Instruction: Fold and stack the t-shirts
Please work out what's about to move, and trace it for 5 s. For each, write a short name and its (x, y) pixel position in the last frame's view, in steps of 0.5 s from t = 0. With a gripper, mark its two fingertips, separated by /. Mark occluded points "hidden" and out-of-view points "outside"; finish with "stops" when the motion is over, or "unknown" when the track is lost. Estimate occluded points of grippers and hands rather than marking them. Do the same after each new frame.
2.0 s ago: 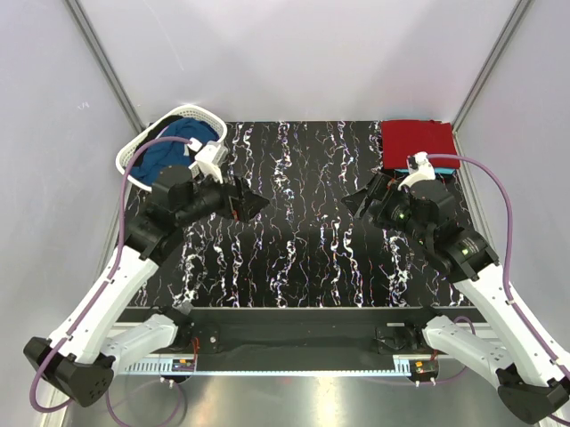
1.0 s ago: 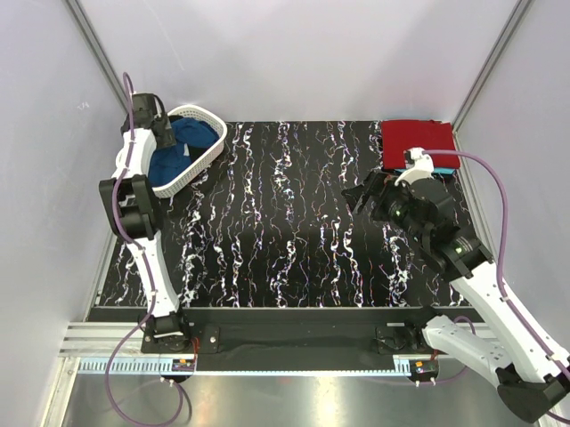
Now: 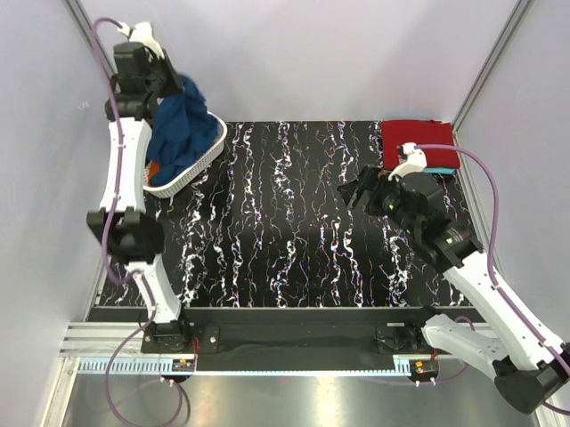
blue printed t-shirt: (180, 133) (259, 148) (292, 241) stops
black t-shirt: hidden (186, 141) (204, 145) (203, 148) (202, 148) (194, 143) (176, 122) (179, 139) (176, 149) (171, 148) (171, 148)
left gripper: (183, 86)/(180, 89) (212, 97)/(209, 102) (244, 210)/(234, 217) (222, 155)/(206, 161) (201, 140)/(184, 145) (179, 124)/(176, 127) (159, 84)/(157, 88) (168, 112)/(165, 116) (187, 146)/(179, 152) (230, 163)/(216, 170) (242, 202)/(229, 206)
right gripper: (338, 187)/(351, 207) (355, 191)/(369, 215) (342, 204)/(354, 220) (339, 202)/(352, 218) (337, 196)/(351, 213) (335, 195)/(348, 213) (336, 194)/(350, 212) (335, 191)/(348, 210) (333, 192)/(345, 209) (328, 217)/(340, 225) (351, 226)/(365, 243)

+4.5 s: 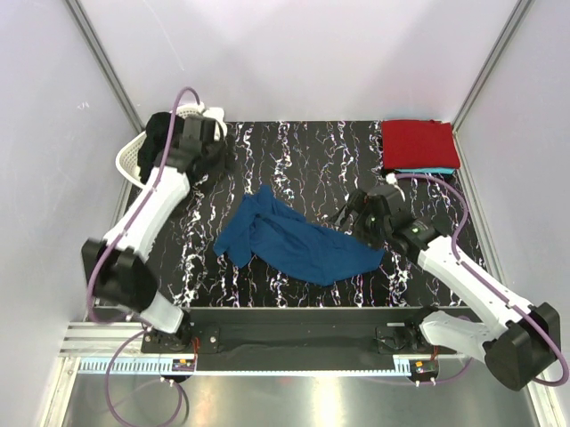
blue printed t-shirt: (292, 243) (292, 243) (292, 243) (294, 243) (296, 242) (297, 240) (303, 231) (305, 227) (305, 227) (305, 226) (324, 180)
left gripper: (233, 168)/(220, 175) (243, 204)/(229, 209) (250, 232)/(238, 234) (247, 225)/(243, 227) (249, 217)/(246, 219) (254, 204)/(250, 205) (258, 186)/(255, 188) (260, 181)/(257, 184) (259, 186)/(256, 189) (259, 186)/(256, 189) (273, 111)/(270, 114)
right gripper: (329, 220)/(341, 228) (352, 226)/(367, 244) (371, 232)/(387, 257) (370, 234)/(386, 255) (369, 232)/(381, 249) (372, 226)/(376, 233) (379, 207)/(385, 214) (376, 205)/(386, 215) (376, 210)/(384, 217) (377, 209)/(381, 213) (406, 140)/(408, 143)

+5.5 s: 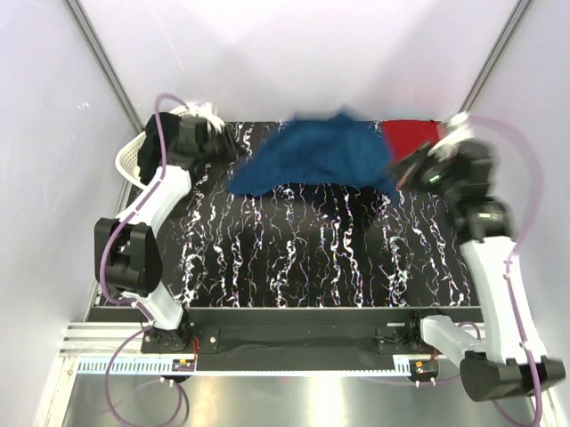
blue printed t-shirt: (316, 157) (319, 185) (320, 193) (320, 193) (318, 192) (305, 192) (284, 216) (285, 215) (300, 225) (319, 240) (328, 247)
left gripper: (242, 153)/(233, 161) (267, 216)/(253, 224) (299, 253)/(285, 263) (320, 265)/(310, 276) (308, 256)/(305, 260) (259, 214)/(257, 217) (238, 234)/(236, 237) (241, 231)/(238, 234) (232, 227)/(229, 231) (216, 227)/(214, 230) (210, 226)/(208, 229)
right gripper: (389, 170)/(397, 184) (335, 228)/(351, 235) (345, 223)/(359, 232) (368, 210)/(378, 221) (370, 214)/(380, 224) (367, 217)/(375, 226) (355, 230)/(364, 245) (347, 228)/(353, 238) (346, 213)/(351, 220) (345, 197)/(350, 203) (349, 193)/(355, 201)

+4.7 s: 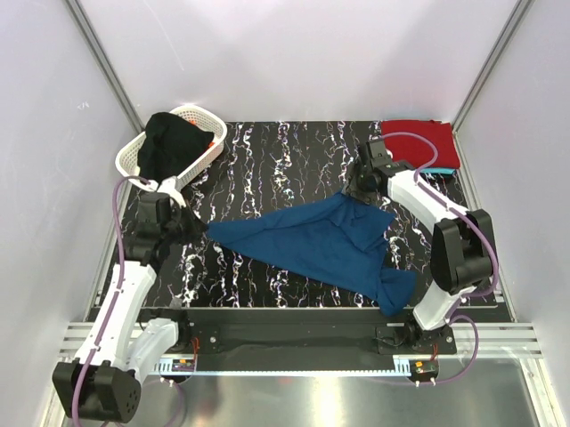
blue printed t-shirt: (328, 247) (328, 246) (329, 245) (329, 244) (326, 235) (319, 214) (306, 170) (292, 127) (290, 151) (295, 195) (300, 211)
left gripper: (209, 227)/(207, 230) (212, 226)/(209, 229) (214, 224)/(211, 228) (214, 223)/(211, 227) (207, 198)/(205, 201) (196, 157)/(194, 160) (180, 104)/(177, 108) (164, 52)/(161, 55) (183, 146)/(180, 150) (200, 241)/(197, 245) (195, 248)/(192, 252)
right gripper: (345, 189)/(349, 195) (353, 196)/(361, 206) (361, 203)/(373, 217) (367, 201)/(375, 211) (385, 174)/(390, 180) (405, 136)/(407, 141) (415, 98)/(418, 103) (425, 60)/(428, 65) (419, 138)/(423, 142) (405, 221)/(408, 225) (396, 241)/(399, 245)

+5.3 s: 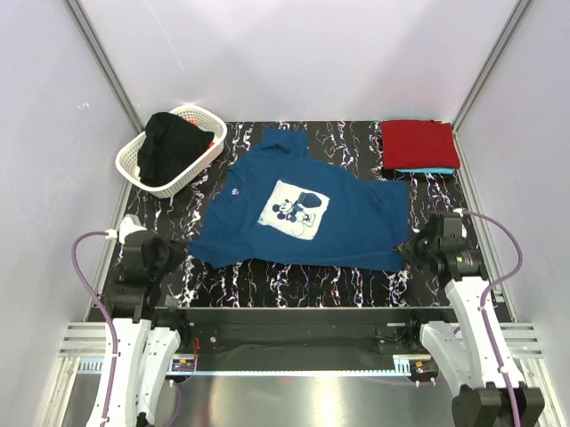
blue printed t-shirt: (300, 211) (301, 211) (303, 213) (305, 208) (310, 205) (313, 204) stops
left gripper: (190, 245)/(187, 248) (191, 242)/(188, 246) (200, 223)/(197, 227) (209, 193)/(206, 195) (222, 174)/(220, 177) (229, 169)/(226, 172) (232, 168)/(229, 170) (234, 171)/(231, 174) (234, 172)/(227, 177) (232, 178)/(222, 185) (229, 207)/(219, 214)
right gripper: (395, 247)/(398, 251) (395, 256)/(398, 259) (393, 247)/(396, 251) (400, 244)/(403, 248) (405, 248)/(407, 251) (407, 247)/(410, 251) (408, 246)/(411, 250) (407, 244)/(411, 250) (403, 236)/(411, 247) (397, 233)/(408, 247) (385, 241)/(399, 255)

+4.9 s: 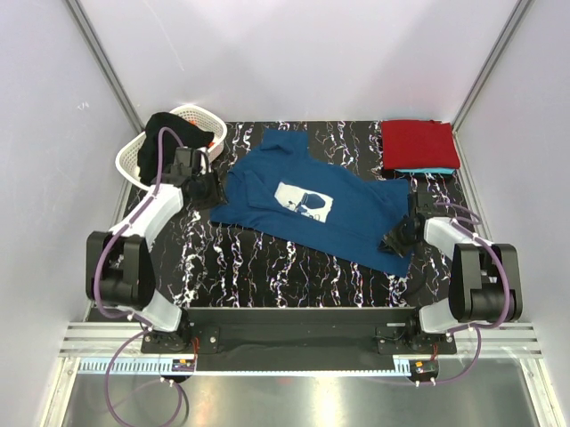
blue printed t-shirt: (313, 204) (329, 211) (331, 212) stops
left gripper: (227, 202)/(216, 208) (238, 230)/(231, 236) (234, 224)/(227, 232) (231, 217)/(222, 228) (209, 191)/(201, 201) (223, 206)/(214, 213) (233, 200)/(226, 206) (235, 209)/(230, 213) stops
right gripper: (382, 241)/(395, 254) (399, 242)/(412, 255) (397, 244)/(411, 258) (394, 245)/(409, 260) (337, 185)/(342, 198) (267, 186)/(275, 199) (256, 194)/(266, 208) (256, 194)/(265, 208) (256, 196)/(265, 208) (259, 200)/(265, 208) (260, 206)/(264, 209)

